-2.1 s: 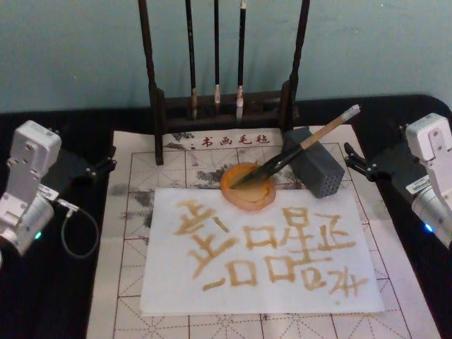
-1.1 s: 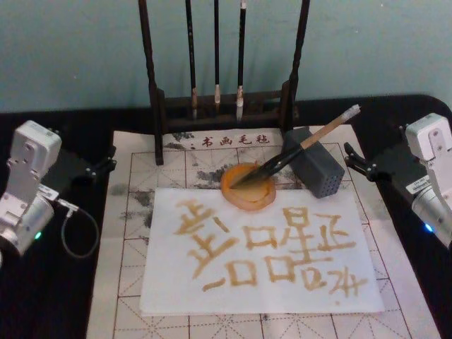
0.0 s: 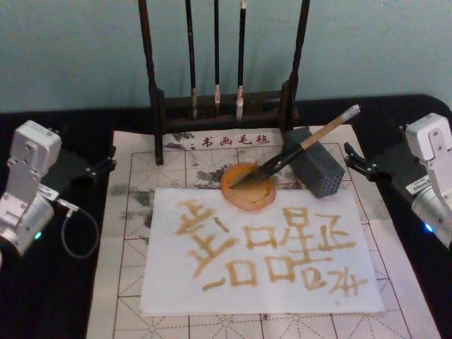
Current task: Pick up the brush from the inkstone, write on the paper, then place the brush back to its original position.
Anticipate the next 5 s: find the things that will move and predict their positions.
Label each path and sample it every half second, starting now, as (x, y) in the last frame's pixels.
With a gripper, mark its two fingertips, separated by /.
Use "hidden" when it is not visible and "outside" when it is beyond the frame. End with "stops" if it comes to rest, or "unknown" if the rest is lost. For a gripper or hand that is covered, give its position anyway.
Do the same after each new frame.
robot's right gripper: (348, 144)/(389, 121) (347, 144)/(388, 121) (337, 149)/(375, 135) (328, 137)/(358, 142) (323, 123)/(347, 139) (315, 114)/(338, 134) (314, 112)/(336, 134) (315, 111)/(337, 133) (316, 111)/(336, 132) (321, 117)/(331, 127) (324, 120)/(329, 125)

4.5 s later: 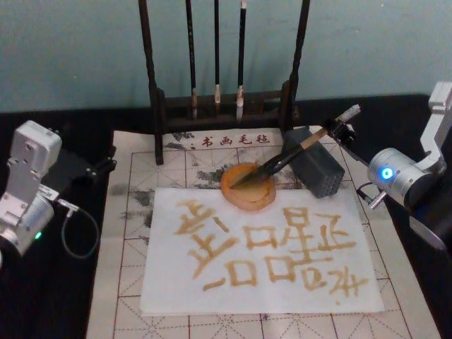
wooden-handled calligraphy brush: (292, 152) (292, 151) (291, 146) (291, 137) (290, 128) (282, 133) (268, 147) (255, 161) (245, 172) (238, 180) (237, 181)
robot's right gripper: (321, 117)/(331, 127) (324, 120)/(329, 125) (324, 120)/(329, 125) (324, 104)/(329, 108) (313, 90)/(319, 91) (298, 85)/(305, 83) (278, 107)/(285, 102) (258, 133)/(265, 127) (246, 148)/(253, 141) (242, 152)/(249, 144) (240, 151)/(247, 145)

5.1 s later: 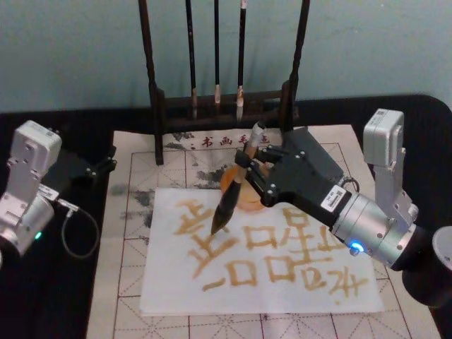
wooden-handled calligraphy brush: (237, 181) (234, 183) (237, 180) (240, 178) (247, 173) (252, 166) (257, 160) (270, 143) (287, 125) (296, 128) (297, 129)
robot's right gripper: (240, 152)/(247, 145) (238, 154)/(245, 147) (240, 151)/(247, 145) (244, 149)/(251, 142) (249, 146)/(256, 139) (253, 145)/(260, 138) (255, 141)/(262, 134) (278, 109)/(285, 105) (306, 86)/(313, 87) (323, 90)/(329, 94) (325, 93)/(331, 98)

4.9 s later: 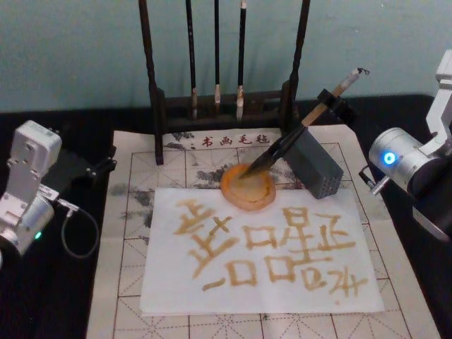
wooden-handled calligraphy brush: (298, 129) (295, 129) (293, 137) (292, 139) (292, 142) (292, 143) (292, 146) stops
robot's right gripper: (325, 93)/(331, 97) (322, 96)/(327, 100) (322, 103)/(327, 107) (322, 108)/(327, 113) (321, 110)/(326, 115) (321, 110)/(326, 115) (315, 104)/(330, 119) (312, 100)/(335, 124) (313, 102)/(337, 125) (327, 118)/(350, 139) (318, 142)/(348, 147)

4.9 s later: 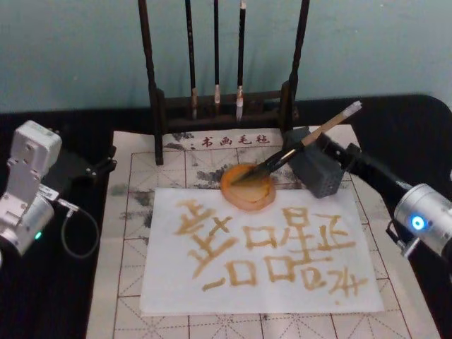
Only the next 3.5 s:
robot's right gripper: (322, 136)/(351, 145) (306, 167)/(341, 155) (299, 184)/(336, 164) (295, 193)/(330, 170) stops

